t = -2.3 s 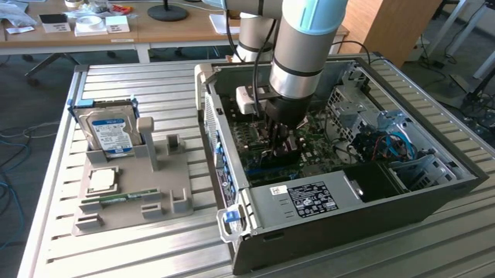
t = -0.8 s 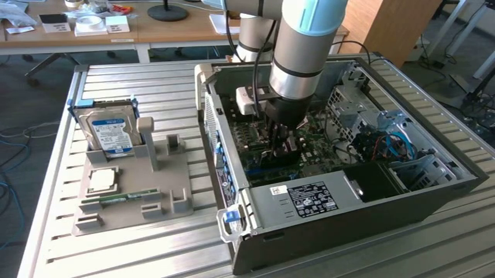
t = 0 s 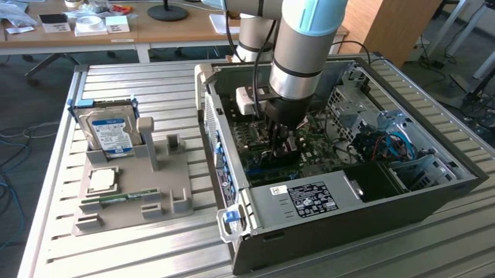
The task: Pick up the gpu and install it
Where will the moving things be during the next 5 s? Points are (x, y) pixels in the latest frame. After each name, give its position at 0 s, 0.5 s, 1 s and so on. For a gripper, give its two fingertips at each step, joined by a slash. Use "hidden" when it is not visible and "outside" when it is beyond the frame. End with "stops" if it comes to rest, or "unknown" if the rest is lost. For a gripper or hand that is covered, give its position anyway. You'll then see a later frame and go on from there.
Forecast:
gripper: (271, 152)/(273, 158) (271, 152)/(273, 158) (271, 152)/(273, 158) (271, 153)/(273, 159) (271, 153)/(273, 159) (270, 151)/(273, 160) (270, 150)/(274, 161) (270, 147)/(275, 159) (272, 142)/(276, 154) (273, 135)/(278, 147) (275, 128)/(280, 140)

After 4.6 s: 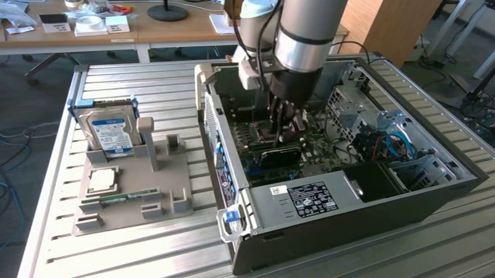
gripper: (274, 134)/(279, 145) (275, 127)/(281, 138) (277, 122)/(282, 134) (277, 122)/(282, 133) (277, 122)/(282, 133) (277, 122)/(282, 133) (278, 125)/(280, 130) (279, 128)/(279, 128) stops

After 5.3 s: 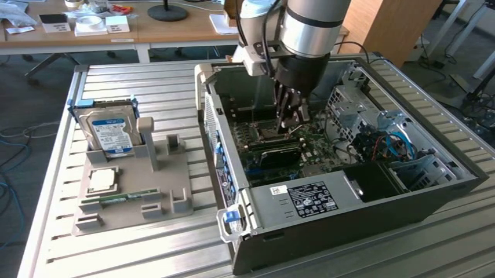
gripper: (280, 132)/(280, 132) (280, 133)/(280, 133) (279, 136)/(279, 136) (278, 138)/(278, 138) (278, 138)/(278, 138) (277, 138)/(277, 138) (277, 140)/(277, 140) (276, 141)/(276, 142) stops

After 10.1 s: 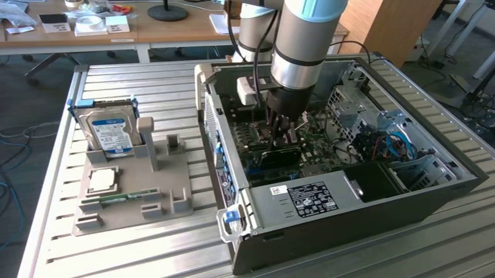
gripper: (273, 148)/(273, 148) (273, 148)/(273, 149) (273, 149)/(273, 149) (273, 149)/(273, 149) (272, 149)/(273, 149) (272, 149)/(272, 149) (272, 149)/(273, 149) (273, 146)/(273, 146) (274, 142)/(274, 142) (276, 137)/(276, 137) (277, 132)/(277, 132)

